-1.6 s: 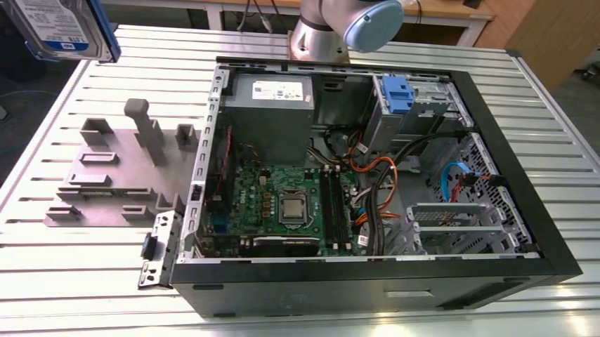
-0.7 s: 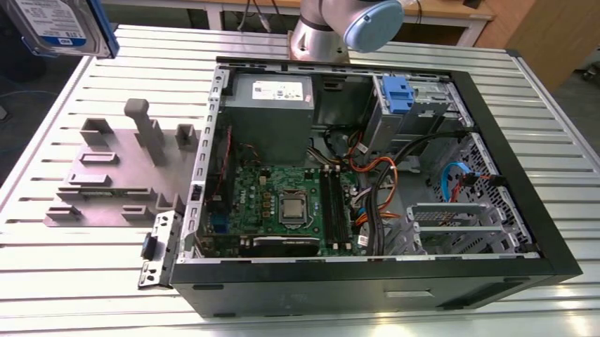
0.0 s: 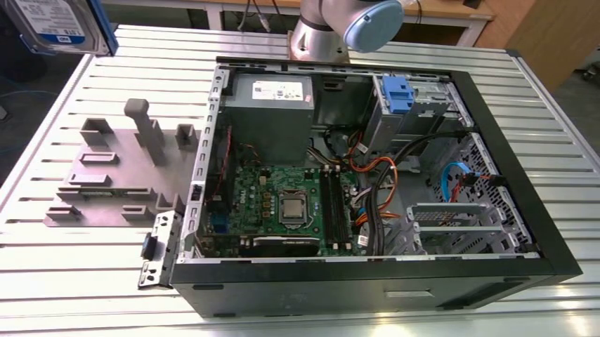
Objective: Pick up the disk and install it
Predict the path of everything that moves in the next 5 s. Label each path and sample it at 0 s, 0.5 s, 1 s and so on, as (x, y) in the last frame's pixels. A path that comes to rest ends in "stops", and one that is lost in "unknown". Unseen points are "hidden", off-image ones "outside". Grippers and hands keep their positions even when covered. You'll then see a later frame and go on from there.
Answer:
hard drive in blue caddy: (54, 13) (54, 12) (53, 11) (53, 10) (54, 10) (58, 10) (61, 11) (62, 11) (63, 12) (67, 12) (70, 12)

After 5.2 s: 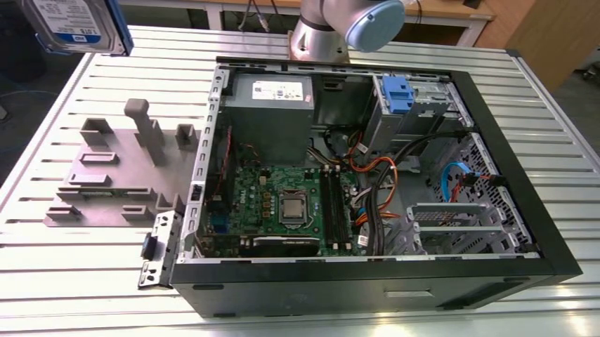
hard drive in blue caddy: (71, 12) (72, 13) (72, 13) (73, 14) (75, 15) (79, 15) (83, 15) stops

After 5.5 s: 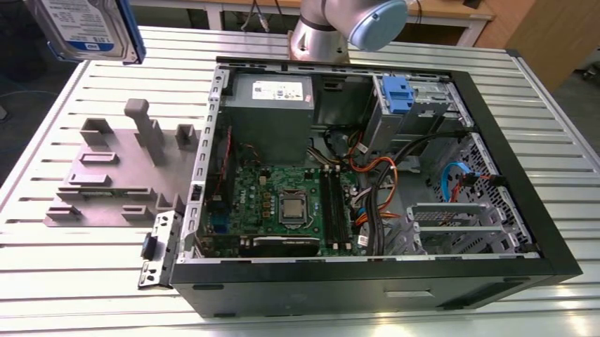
hard drive in blue caddy: (85, 19) (87, 19) (89, 19) (91, 19) (93, 19) (96, 19) (99, 20) (102, 20) (104, 20) (107, 20) (110, 20)

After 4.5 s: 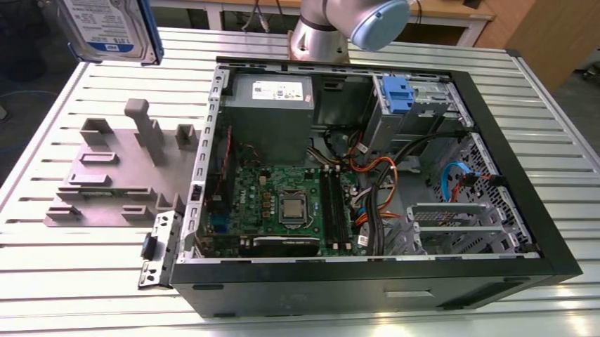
hard drive in blue caddy: (107, 20) (110, 20) (114, 20) (118, 20) (122, 20) (126, 20) (130, 21) (133, 21) (136, 21) (140, 21) (142, 21)

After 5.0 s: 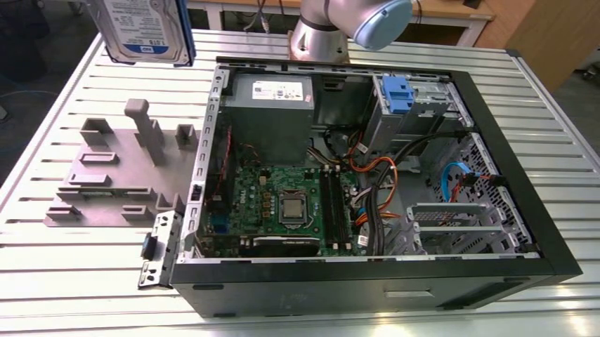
hard drive in blue caddy: (142, 21) (146, 21) (150, 21) (153, 21) (157, 21) (159, 22) (161, 22) (162, 22) stops

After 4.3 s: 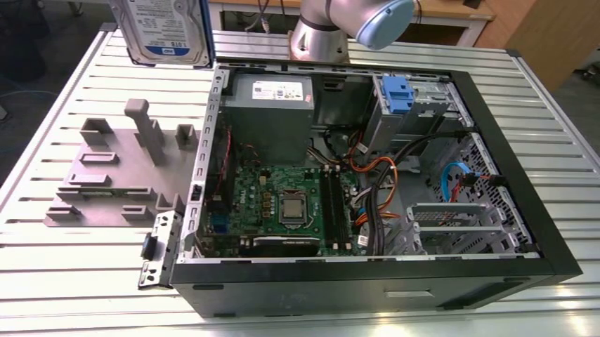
hard drive in blue caddy: (164, 22) (166, 22) (168, 22) (170, 22) (172, 22) (174, 22) (178, 22) stops

